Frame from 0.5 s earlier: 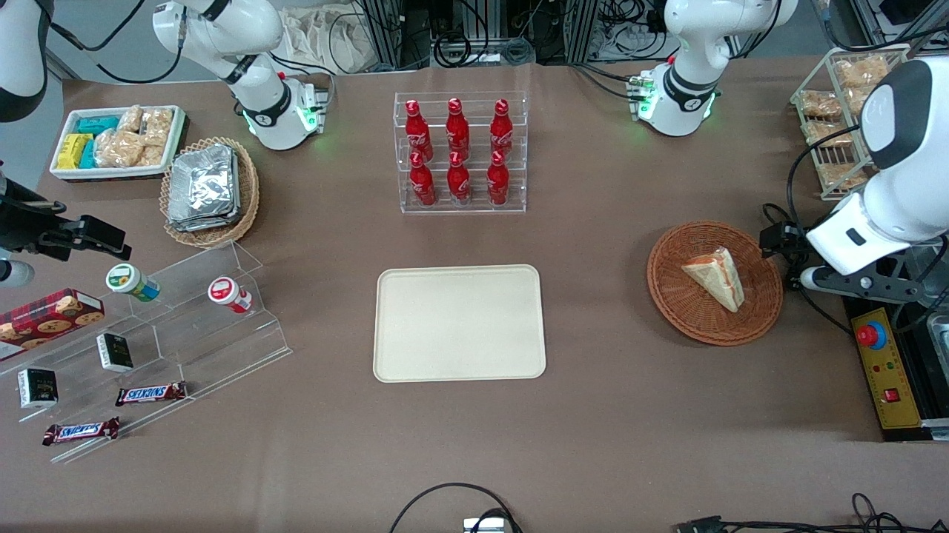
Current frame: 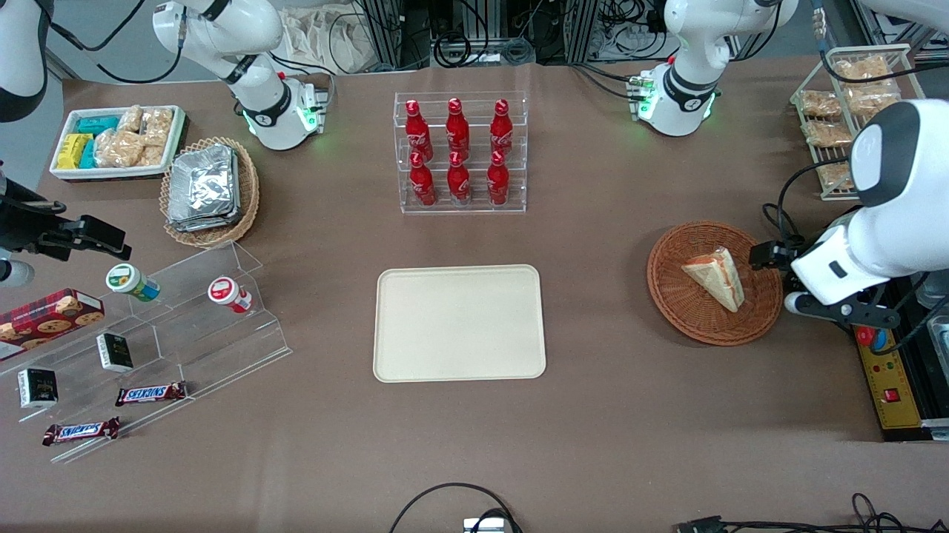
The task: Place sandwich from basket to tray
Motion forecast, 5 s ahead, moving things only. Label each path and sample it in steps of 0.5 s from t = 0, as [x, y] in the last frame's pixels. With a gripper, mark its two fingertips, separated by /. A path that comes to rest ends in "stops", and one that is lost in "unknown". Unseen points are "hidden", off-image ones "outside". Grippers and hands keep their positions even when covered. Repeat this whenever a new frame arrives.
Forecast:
gripper: [758, 264]/[813, 273] [727, 291]/[770, 275] [717, 277]/[750, 252] [717, 278]/[745, 250] [709, 280]/[727, 260] [710, 277]/[720, 267] [652, 276]/[660, 271] [551, 296]/[559, 294] [533, 295]/[541, 294] [531, 298]/[538, 297] [519, 303]/[529, 302]

